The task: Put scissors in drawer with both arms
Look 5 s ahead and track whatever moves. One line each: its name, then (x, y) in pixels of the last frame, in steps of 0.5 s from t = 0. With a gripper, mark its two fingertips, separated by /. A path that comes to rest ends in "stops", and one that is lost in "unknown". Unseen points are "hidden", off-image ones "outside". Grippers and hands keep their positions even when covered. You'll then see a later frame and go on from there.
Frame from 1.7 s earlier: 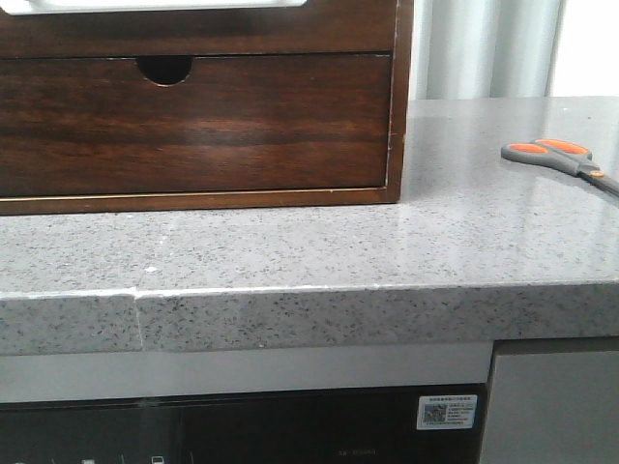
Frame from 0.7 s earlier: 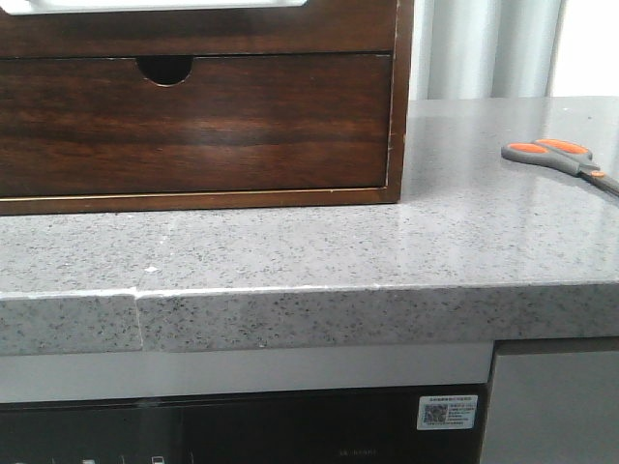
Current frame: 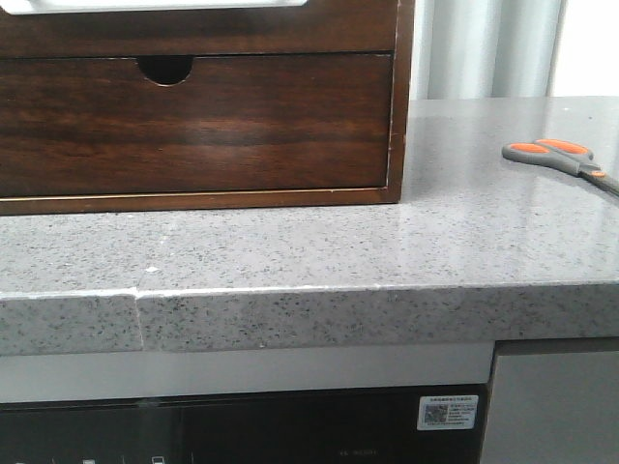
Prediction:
left gripper: outside outside outside outside outside outside (32, 2)/(25, 0) (75, 13)/(64, 0) (93, 9)/(83, 0) (100, 5)/(93, 0) (92, 5)/(86, 0)

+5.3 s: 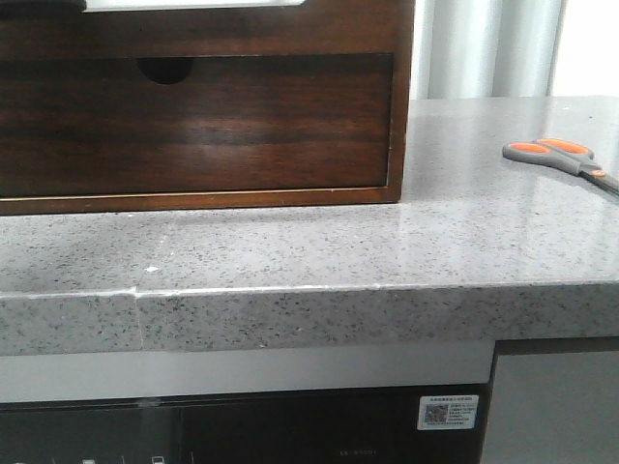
wooden drawer with white handle: (195, 27) (200, 33) (207, 30) (208, 34) (210, 39) stops
left gripper: (84, 6)/(79, 0) (32, 10)/(27, 1) outside outside outside outside outside outside outside outside outside
right gripper: outside outside outside outside outside outside outside outside (575, 110)/(615, 111) (578, 135)/(616, 134) (579, 151)/(615, 149)

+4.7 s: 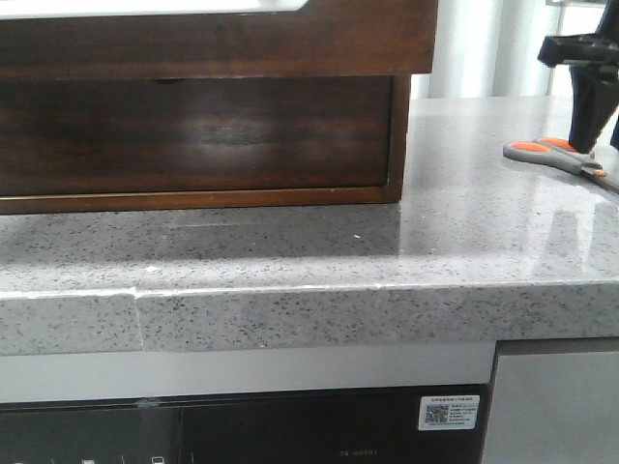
grey and orange scissors: (565, 161) (566, 156) (568, 151) (569, 147) hidden hidden hidden hidden hidden hidden hidden

